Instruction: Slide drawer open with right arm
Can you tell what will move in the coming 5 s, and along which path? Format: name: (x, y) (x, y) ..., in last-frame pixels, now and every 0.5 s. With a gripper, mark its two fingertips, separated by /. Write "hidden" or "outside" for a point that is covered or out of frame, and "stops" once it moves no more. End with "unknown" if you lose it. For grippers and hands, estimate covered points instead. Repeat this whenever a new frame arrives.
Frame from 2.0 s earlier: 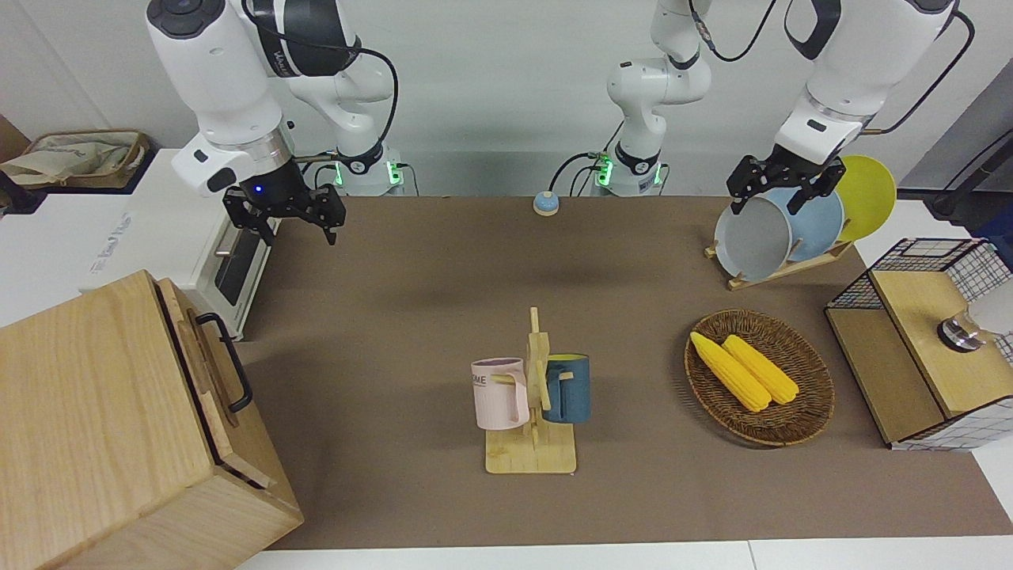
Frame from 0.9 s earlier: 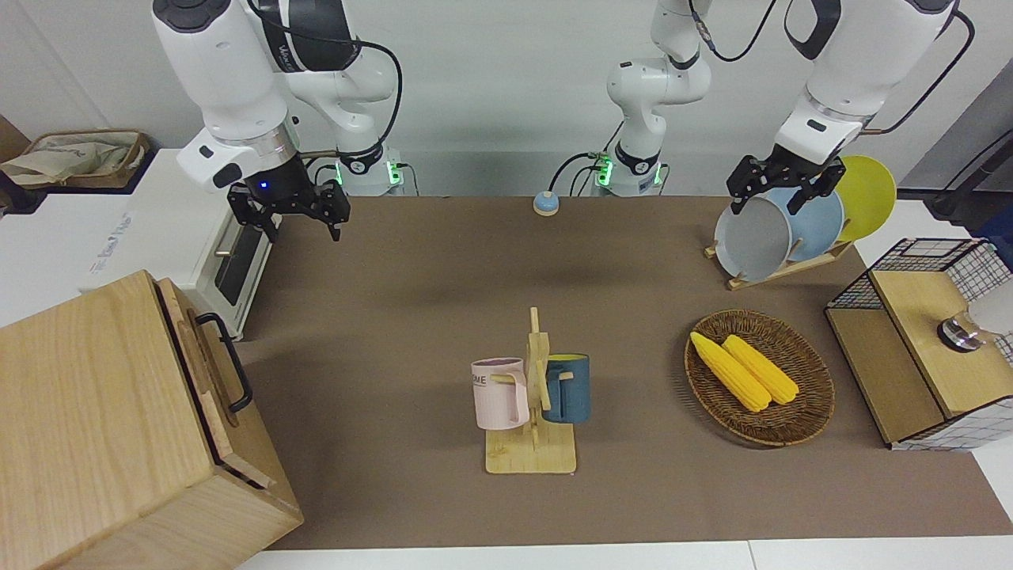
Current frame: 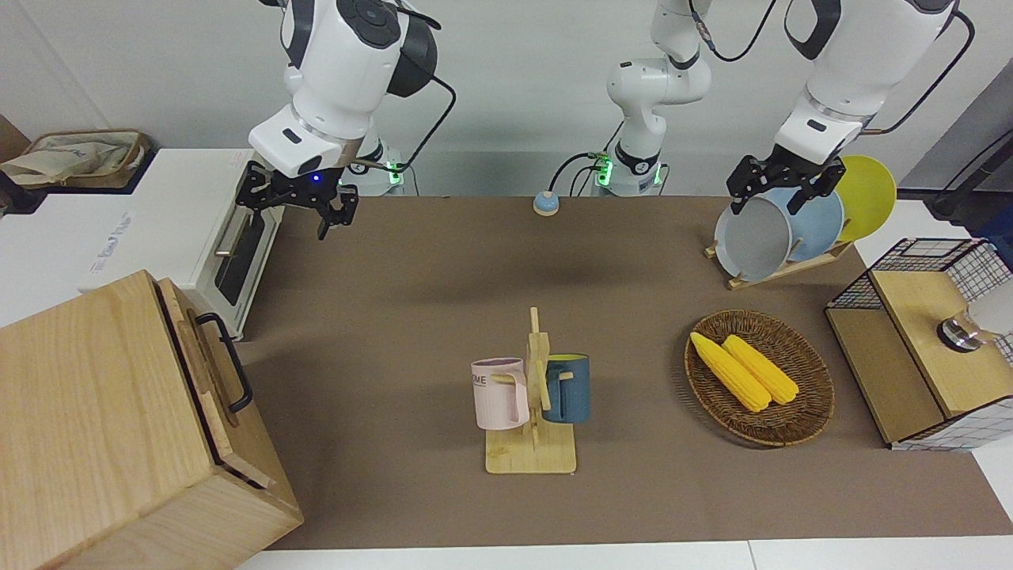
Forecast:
left gripper: (256, 226)/(321, 239) (252, 224)/(316, 242) (253, 241)/(311, 261) (253, 289)/(297, 310) (245, 307)/(285, 329) (228, 335)/(260, 360) (214, 342)/(245, 368) (206, 350)/(229, 368) (206, 356)/(216, 366) (210, 355)/(219, 366) (219, 357)/(227, 367)

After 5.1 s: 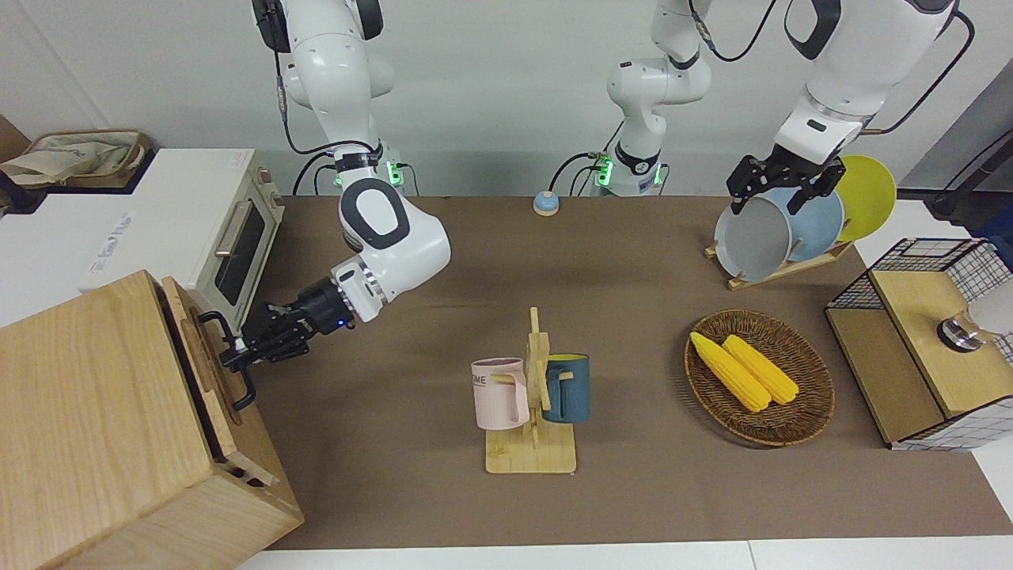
wooden drawer with black handle: (135, 416) (160, 404) (195, 388) (231, 371) (269, 353) (277, 350) stops
small green packet: hidden (212, 364) (247, 347) (287, 328) (329, 311) (337, 308) stops
left gripper: (222, 358)/(230, 367) (251, 344)/(261, 354) (291, 327)/(300, 336) (332, 309)/(340, 319) (374, 292)/(383, 302) (382, 288)/(393, 300) (387, 285)/(402, 303) (392, 282)/(411, 306) (395, 270)/(426, 294) (389, 249)/(438, 268) (355, 230)/(415, 246)

